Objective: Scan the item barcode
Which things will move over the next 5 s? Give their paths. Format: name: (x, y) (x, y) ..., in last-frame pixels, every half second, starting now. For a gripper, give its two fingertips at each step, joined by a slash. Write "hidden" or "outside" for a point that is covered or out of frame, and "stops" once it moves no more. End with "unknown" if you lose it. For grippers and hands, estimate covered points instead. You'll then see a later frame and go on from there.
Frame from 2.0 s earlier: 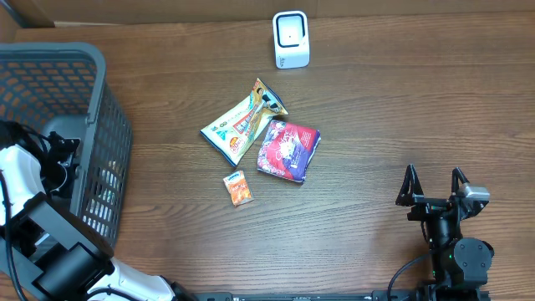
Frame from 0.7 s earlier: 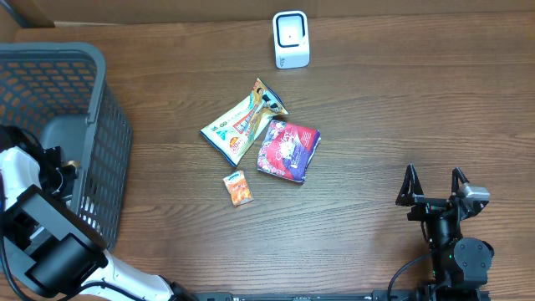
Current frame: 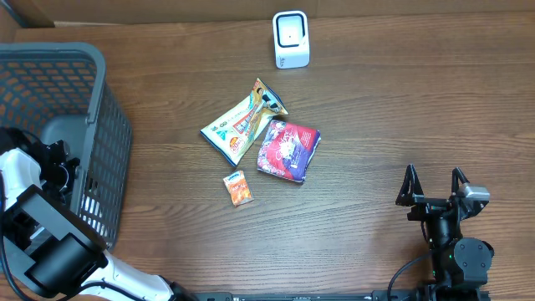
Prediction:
white tube with gold cap: hidden hidden (52, 166) (44, 117) (87, 53) (220, 66) (302, 120) (352, 153) stops
robot's left gripper: (78, 192)/(92, 185) (82, 191)/(87, 189) (42, 152)/(44, 151) (18, 101)/(18, 101) (63, 20)/(63, 20) (233, 53)/(233, 54) (348, 121)/(348, 121) (362, 108)/(392, 133) outside outside/(168, 14) (77, 8)/(166, 17)
robot's right gripper: (409, 166)/(453, 168) (409, 166)/(453, 168) (409, 166)/(453, 168) (409, 166)/(453, 168) (409, 166)/(453, 168) (409, 166)/(453, 168) (409, 166)/(453, 168) (400, 174)/(443, 174) (421, 175)/(472, 173) (378, 209)/(416, 171) (397, 142)/(397, 142)

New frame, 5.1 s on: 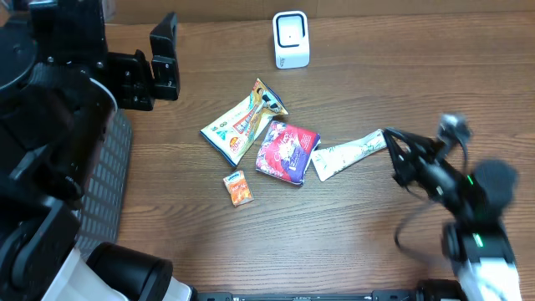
robot's left gripper: (81, 11)/(168, 20) (85, 16)/(169, 23) (87, 22)/(170, 29) (89, 30)/(170, 38) (89, 31)/(170, 39) (89, 31)/(170, 39) (89, 32)/(170, 39) (90, 32)/(171, 40) (101, 31)/(179, 38) (124, 26)/(195, 33) (125, 26)/(195, 33)
robot's right gripper: (383, 130)/(383, 130) (346, 141)/(346, 141) (357, 145)/(357, 145) (363, 139)/(363, 139) (367, 119)/(367, 119) (371, 134)/(371, 134) (367, 133)/(367, 133) (375, 132)/(395, 144) (399, 137)/(420, 165) (402, 96)/(424, 129) (402, 106)/(417, 143)

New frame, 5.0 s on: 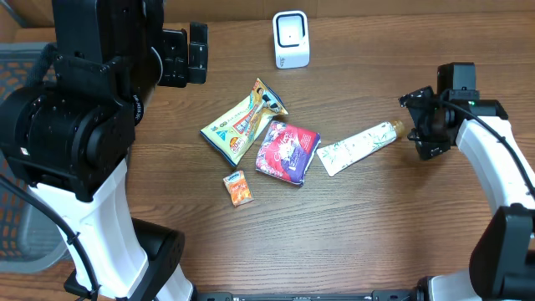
white tube with gold cap: (358, 148) (358, 148) (357, 148) (357, 147) (360, 146) (360, 145) (360, 145) (360, 144) (359, 141) (349, 139) (326, 137)
pink and purple packet: (288, 152) (288, 152) (288, 152) (288, 152) (288, 152) (288, 152) (288, 152) (288, 152) (288, 152) (284, 151) (275, 149)
robot's right gripper: (402, 106)/(417, 143) (393, 107)/(409, 138) (387, 113)/(401, 138) (387, 116)/(397, 130) (377, 101)/(401, 119) (376, 99)/(401, 115) (378, 102)/(398, 114) (379, 105)/(396, 116) (379, 106)/(391, 113) (356, 94)/(368, 99) (338, 97)/(347, 98)

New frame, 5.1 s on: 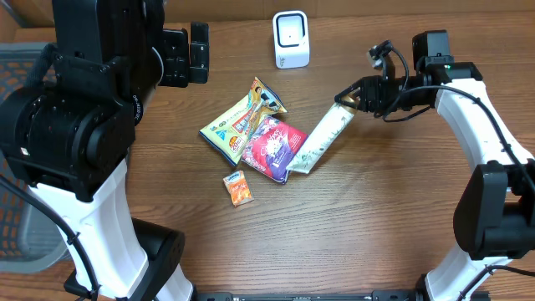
white tube with gold cap: (323, 137) (304, 135) (286, 132) (267, 128) (257, 137) (272, 132) (282, 132) (276, 130) (286, 119) (298, 112) (300, 108)
pink and purple packet: (274, 149) (274, 149) (275, 149) (275, 149) (275, 149) (277, 149) (284, 146) (280, 152) (280, 158) stops
robot's right gripper: (337, 100)/(344, 100) (330, 112)/(332, 105) (305, 101)/(303, 86) (264, 111)/(257, 94) (253, 121)/(246, 106) (281, 104)/(276, 92) (296, 107)/(292, 98) (282, 107)/(277, 92) (298, 109)/(289, 73) (321, 92)/(315, 58) (329, 72)/(340, 85)

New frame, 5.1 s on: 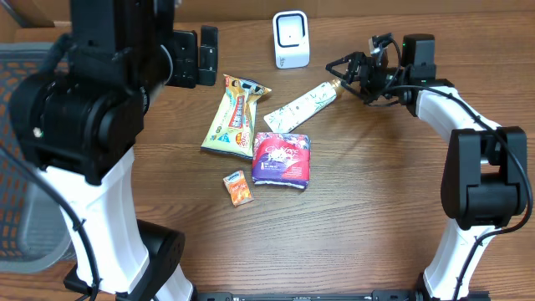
white tube with gold cap: (301, 107) (301, 107) (300, 110) (297, 125) (294, 133) stops
pink and purple packet: (281, 160) (281, 160) (281, 161) (283, 169) stops
robot's left gripper: (143, 32)/(209, 39) (158, 45)/(219, 54) (157, 45)/(218, 54) (156, 45)/(217, 54) (156, 45)/(217, 54) (157, 38)/(218, 46) (147, 39)/(209, 47) (145, 42)/(207, 49) stops
robot's right gripper: (327, 67)/(342, 80) (328, 54)/(355, 56) (317, 68)/(328, 71) (324, 99)/(326, 100) (333, 128)/(338, 131) (344, 40)/(374, 19) (342, 65)/(368, 29) (333, 163)/(345, 129) (337, 154)/(347, 118) (334, 156)/(342, 122) (326, 154)/(335, 121)

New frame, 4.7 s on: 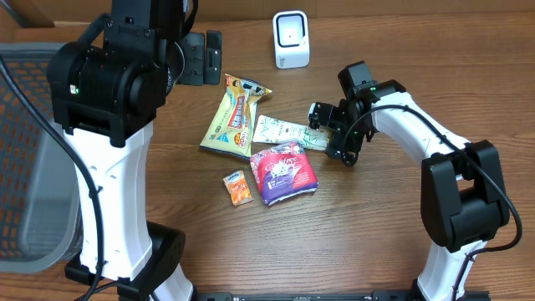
white tube with gold cap: (293, 135) (292, 130) (285, 127) (268, 125) (255, 125) (259, 123) (275, 130) (299, 132) (313, 133) (323, 135) (328, 135)
pink and purple packet: (283, 172) (283, 172) (283, 172) (283, 172) (283, 172) (283, 172) (283, 172) (291, 180) (295, 184) (298, 187) (298, 188)
yellow snack bag: (233, 117) (233, 117) (225, 120) (203, 130) (189, 136) stops
robot's left gripper: (145, 45)/(207, 49) (145, 45)/(207, 49) (145, 45)/(207, 49) (145, 45)/(207, 49) (145, 45)/(207, 49) (145, 45)/(207, 49) (149, 46)/(211, 50) (160, 48)/(220, 52) stops
robot's right gripper: (331, 156)/(339, 122) (324, 153)/(333, 124) (321, 143)/(330, 130) (292, 122)/(302, 116) (276, 114)/(284, 119) (276, 112)/(286, 122) (292, 113)/(301, 126) (324, 106)/(334, 120) (353, 95)/(369, 108) (341, 88)/(376, 106) (319, 124)/(349, 148)

